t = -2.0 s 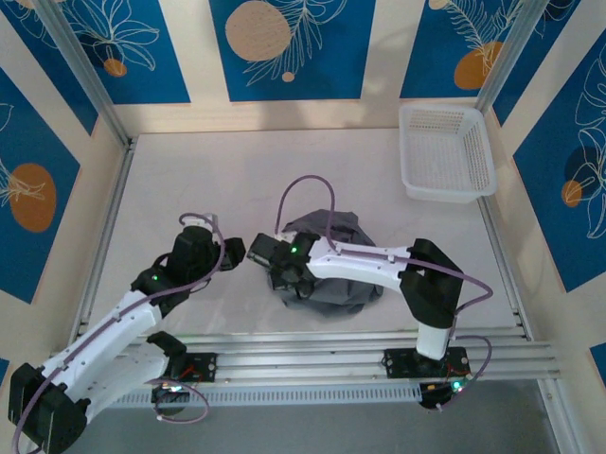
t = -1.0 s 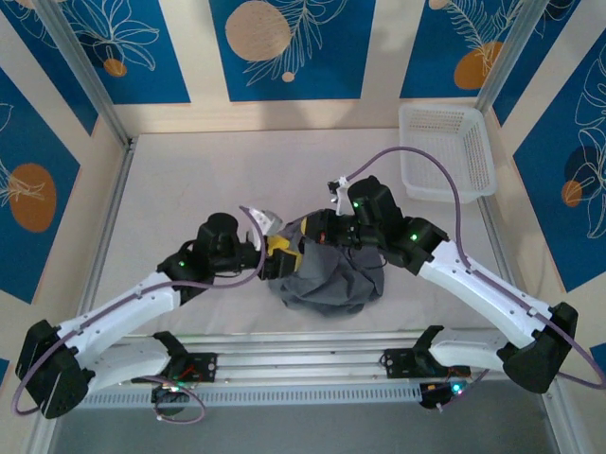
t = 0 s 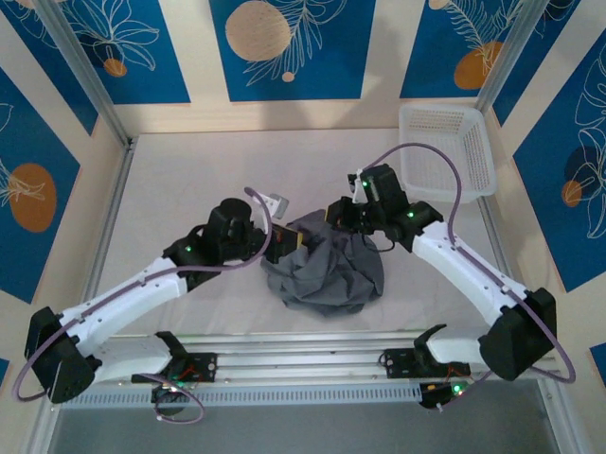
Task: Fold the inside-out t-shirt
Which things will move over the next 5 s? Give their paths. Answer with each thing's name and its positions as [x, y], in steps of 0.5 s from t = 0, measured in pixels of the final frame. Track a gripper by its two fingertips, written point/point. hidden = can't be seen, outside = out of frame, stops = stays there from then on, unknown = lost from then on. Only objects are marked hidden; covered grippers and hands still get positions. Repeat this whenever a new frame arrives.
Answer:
grey t-shirt: [325, 263] [324, 263] [323, 264] [323, 264] [324, 264] [324, 264] [323, 261] [320, 258] [312, 272] [308, 274] [305, 266]
robot's left gripper: [300, 236]/[300, 236] [298, 243]/[299, 243] [297, 241]/[298, 241] [300, 243]/[300, 243] [298, 244]/[298, 244] [293, 240]/[293, 240] [286, 236]/[286, 236] [262, 200]/[270, 202] [258, 194]/[272, 198] [294, 242]/[308, 243] [283, 252]/[283, 252]
robot's right gripper: [328, 214]/[331, 215] [318, 259]/[329, 254] [308, 231]/[327, 221] [342, 244]/[357, 244] [341, 245]/[351, 246] [316, 243]/[331, 243] [332, 245]/[334, 245] [302, 231]/[303, 231] [308, 230]/[324, 226] [320, 250]/[333, 251] [348, 210]/[348, 210]

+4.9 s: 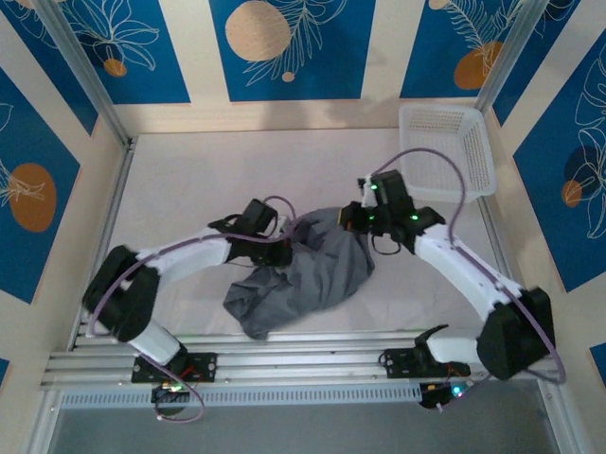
grey t-shirt: [304, 270] [307, 255] [302, 275] [304, 280] [299, 276] [295, 270] stops
robot's left gripper: [290, 259]/[290, 259] [238, 245]/[252, 245] [276, 243]/[294, 246] [301, 261]/[301, 261] [271, 226]/[272, 226] [277, 229]/[277, 229] [253, 233]/[259, 232] [286, 248]/[300, 258] [302, 234]/[302, 234] [296, 237]/[297, 237] [297, 239]/[297, 239]
robot's right gripper: [342, 217]/[342, 217] [337, 241]/[338, 241] [330, 243]/[341, 242] [327, 272]/[329, 273] [328, 254]/[338, 254] [299, 254]/[307, 252] [326, 231]/[326, 231] [321, 236]/[321, 236] [345, 227]/[345, 227] [329, 231]/[336, 227] [304, 247]/[310, 242]

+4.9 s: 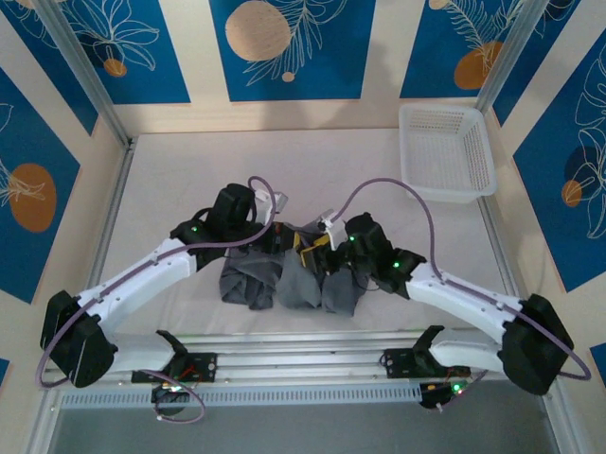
robot's left gripper: [297, 239]/[297, 239] [277, 230]/[277, 230] [248, 229]/[261, 231] [292, 249]/[310, 254] [301, 237]/[301, 237] [297, 242]/[297, 242] [251, 268]/[265, 264] [274, 237]/[292, 246] [295, 231]/[296, 231] [282, 219]/[282, 219] [282, 225]/[282, 225]
robot's right gripper: [303, 252]/[315, 243] [306, 231]/[306, 230] [314, 223]/[314, 223] [312, 226]/[312, 226] [334, 228]/[341, 233] [323, 244]/[334, 254] [319, 228]/[319, 228] [316, 237]/[316, 237] [328, 234]/[328, 234] [329, 237]/[336, 235] [280, 268]/[291, 254]

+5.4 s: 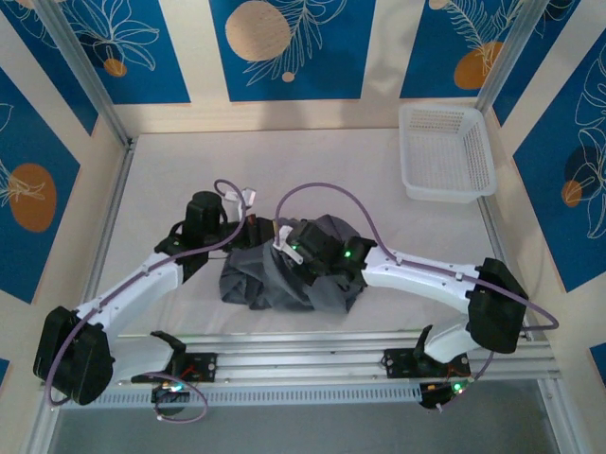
robot's left gripper: [280, 229]/[280, 229] [262, 246]/[268, 244] [289, 250]/[301, 269] [279, 239]/[293, 258] [283, 242]/[296, 261] [296, 236]/[308, 256] [294, 218]/[294, 219] [296, 227]/[296, 227] [295, 227]/[296, 227] [292, 224]/[292, 224] [292, 219]/[292, 219]
robot's right gripper: [299, 257]/[299, 257] [325, 246]/[325, 246] [319, 255]/[319, 255] [317, 259]/[317, 259] [316, 258]/[317, 258] [316, 257]/[316, 257] [326, 262]/[326, 262] [308, 262]/[315, 251] [297, 251]/[308, 229] [293, 252]/[302, 229] [296, 239]/[302, 220]

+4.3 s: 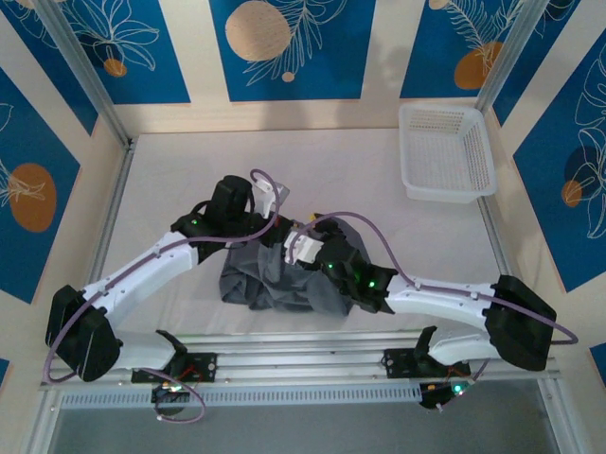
robot's left gripper: [295, 227]/[295, 227] [293, 220]/[293, 220] [291, 219]/[291, 219] [298, 225]/[298, 225] [271, 219]/[283, 225] [306, 238]/[320, 243] [311, 230]/[325, 234] [301, 225]/[302, 225] [302, 219]/[302, 219] [284, 216]/[284, 216] [283, 218]/[283, 218]
robot's right gripper: [299, 237]/[311, 217] [293, 248]/[301, 225] [300, 230]/[304, 220] [317, 221]/[317, 221] [324, 221]/[324, 221] [322, 222]/[322, 222] [320, 223]/[321, 223] [328, 227]/[329, 227] [339, 240]/[341, 240] [345, 240]/[345, 241] [327, 248]/[338, 246]

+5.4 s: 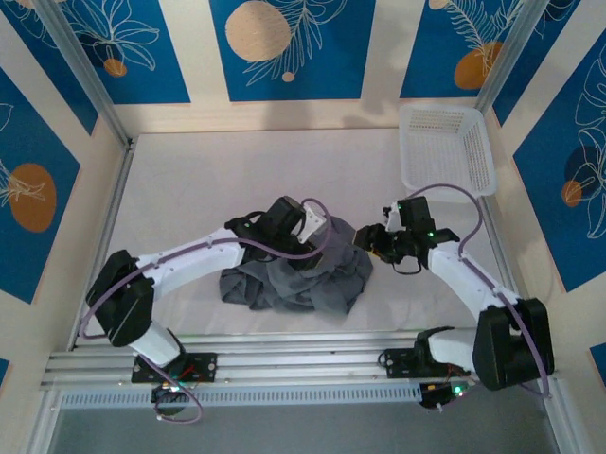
robot's left gripper: [307, 247]/[318, 256] [287, 238]/[302, 249] [264, 232]/[282, 240] [270, 249]/[280, 250] [274, 248]/[276, 249] [273, 247]/[275, 247] [270, 245]/[271, 245] [259, 230]/[261, 230] [251, 234]/[258, 234] stops
robot's right gripper: [355, 241]/[367, 248] [343, 256]/[343, 257] [326, 240]/[327, 240] [319, 285]/[327, 287] [332, 275]/[341, 281] [314, 273]/[322, 278] [316, 267]/[316, 267] [357, 231]/[357, 231] [334, 272]/[334, 272] [335, 286]/[343, 286] [313, 315]/[327, 301]

